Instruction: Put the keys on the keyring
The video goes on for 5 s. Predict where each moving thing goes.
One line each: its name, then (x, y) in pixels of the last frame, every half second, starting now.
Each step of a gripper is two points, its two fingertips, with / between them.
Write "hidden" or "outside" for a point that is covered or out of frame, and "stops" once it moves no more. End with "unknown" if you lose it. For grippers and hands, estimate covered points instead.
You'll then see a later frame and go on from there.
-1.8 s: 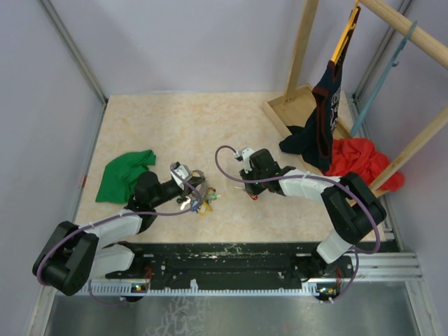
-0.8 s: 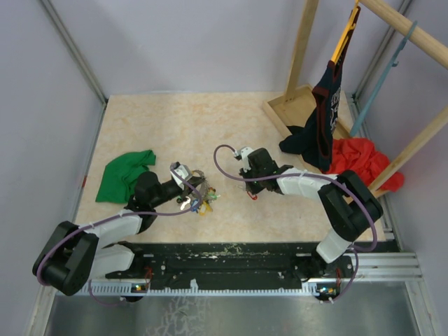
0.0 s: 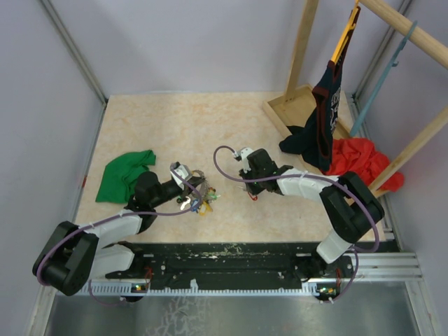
keyring with colourful tagged keys: (200, 192) (200, 192) (200, 192) (201, 192) (203, 192) (206, 193) (208, 197) stops
key with red tag: (250, 194) (250, 194) (251, 194) (249, 192) (242, 187) (235, 186) (225, 192) (221, 196) (219, 197) (218, 198) hidden
robot's left gripper: (204, 179)/(204, 179) (204, 179)/(204, 179) (204, 179)/(204, 179) (204, 179)/(204, 179) (205, 180)/(205, 180) (209, 186)/(209, 186) (211, 191)/(211, 191) stops
robot's right gripper: (248, 189)/(250, 188) (248, 189)/(250, 187) (248, 189)/(250, 188) (248, 189)/(249, 188) (246, 181)/(246, 180) (235, 181)/(235, 180) (226, 187)/(227, 186) (220, 191)/(220, 190) stops

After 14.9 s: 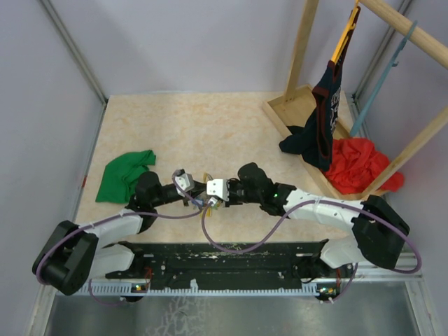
key with red tag: hidden hidden (219, 200) (219, 200) (219, 200) (219, 201) (220, 202) (220, 202) (220, 202) (222, 201) (231, 201)

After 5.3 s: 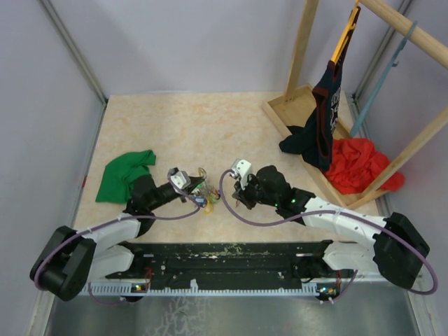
key with red tag: (237, 201) (248, 204) (244, 197) stops
robot's right gripper: (233, 194)/(233, 194) (246, 191)/(247, 191) (241, 182)/(242, 181) (233, 181)/(242, 177) (234, 175)/(246, 168) (242, 187)/(247, 183) (242, 188)/(245, 186) stops

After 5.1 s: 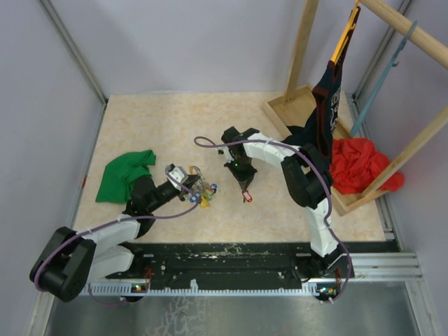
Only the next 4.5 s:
keyring with colourful tagged keys: (202, 188) (203, 189) (205, 193) (208, 196) stops
key with red tag: (246, 196) (246, 196) (240, 191) (234, 188) (227, 190) (221, 193) stops
robot's left gripper: (200, 176)/(200, 176) (201, 178)/(201, 178) (205, 182)/(205, 182) (211, 189)/(211, 189) stops
robot's right gripper: (243, 190)/(244, 190) (244, 190)/(245, 190) (237, 181)/(238, 180) (233, 181)/(233, 180) (223, 188)/(223, 188) (220, 189)/(220, 188) stops

